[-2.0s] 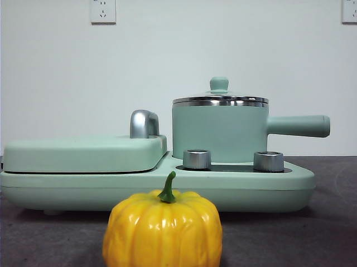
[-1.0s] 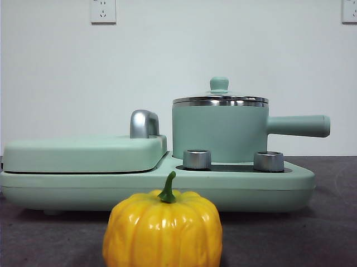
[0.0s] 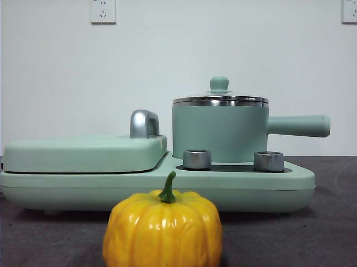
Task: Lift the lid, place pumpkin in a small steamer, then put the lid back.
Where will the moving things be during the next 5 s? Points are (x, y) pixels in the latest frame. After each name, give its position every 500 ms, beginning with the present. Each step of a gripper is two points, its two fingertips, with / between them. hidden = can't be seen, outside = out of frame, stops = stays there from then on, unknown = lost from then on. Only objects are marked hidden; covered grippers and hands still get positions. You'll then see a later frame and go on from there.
glass lid with green knob: (220, 93) (220, 93) (220, 93) (220, 93) (220, 93) (220, 93) (220, 93) (220, 93) (221, 93) (173, 53) (105, 28)
left gripper: outside (17, 30)/(21, 27) (26, 28)/(39, 24) (59, 23)/(75, 17) (116, 24)/(134, 13) (177, 48)/(198, 39) (214, 74)/(235, 68) (210, 89)/(237, 85) (219, 90)/(231, 86) (173, 45)/(186, 42) (107, 12)/(120, 9)
right gripper: outside (311, 16)/(315, 18) (309, 23)/(322, 20) (305, 20)/(324, 20) (299, 11)/(322, 16) (296, 6)/(320, 11) (296, 5)/(320, 11) (296, 5)/(320, 11) (296, 5)/(320, 11) (297, 13)/(319, 21) (281, 25)/(294, 39)

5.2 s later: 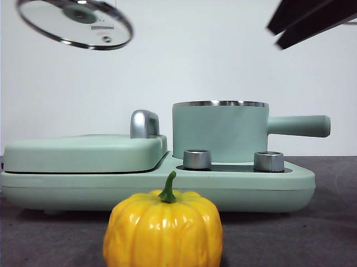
glass lid with green knob: (75, 22) (26, 10) (12, 13) (12, 13) (12, 13) (12, 13) (12, 13) (12, 13) (12, 13) (12, 13) (22, 11)
yellow toy pumpkin: (163, 230) (163, 230) (163, 230) (164, 230) (232, 136) (257, 40) (236, 54) (211, 105) hidden hidden hidden
right gripper: (271, 31)/(279, 47) (217, 115)/(231, 107) (169, 205)/(193, 183) (178, 266)/(197, 232) (236, 139)/(274, 132) (254, 29)/(293, 45) (228, 49)/(262, 61) (197, 107)/(230, 110) (196, 130)/(228, 135) (196, 75)/(226, 82) (214, 51)/(244, 59)

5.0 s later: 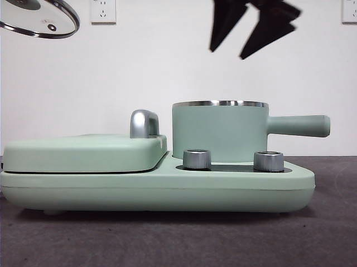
glass lid with green knob: (21, 11) (72, 22) (156, 49) (211, 68) (219, 87) (220, 91) stops
left gripper: outside outside (156, 39)/(171, 35) (207, 59)/(222, 55) (216, 82)/(230, 77) (217, 86)/(231, 82) (217, 89)/(232, 85) stops
right gripper: (212, 51)/(242, 58) (267, 64)/(303, 70) (296, 53)/(336, 63) (301, 54)/(342, 65) (302, 55)/(343, 66) stops

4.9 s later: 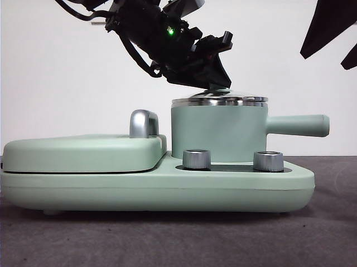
left gripper: (216, 88)/(230, 85) (215, 89)/(229, 86) (214, 89)/(229, 86) (210, 90)/(232, 87) (178, 54)/(204, 44) (93, 42)/(121, 26) (5, 57)/(33, 42) (0, 51)/(10, 39) outside outside outside
right gripper: (303, 57)/(344, 68) (303, 57)/(344, 68) (308, 61)/(348, 72) (314, 67)/(355, 76) (307, 62)/(348, 73) (278, 55)/(316, 67) (241, 49)/(276, 60) (228, 39)/(256, 48) (240, 39)/(244, 41) (239, 37)/(244, 38) (239, 37)/(244, 38)

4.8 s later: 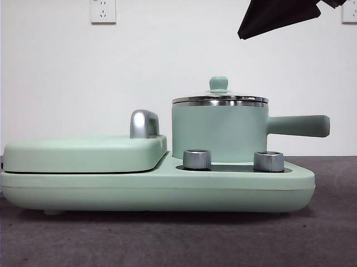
right gripper: (239, 37)/(244, 38) (239, 37)/(244, 38) (239, 37)/(244, 38) (239, 36)/(243, 38) (239, 36)/(244, 38) (269, 44)/(273, 46) outside outside outside outside outside

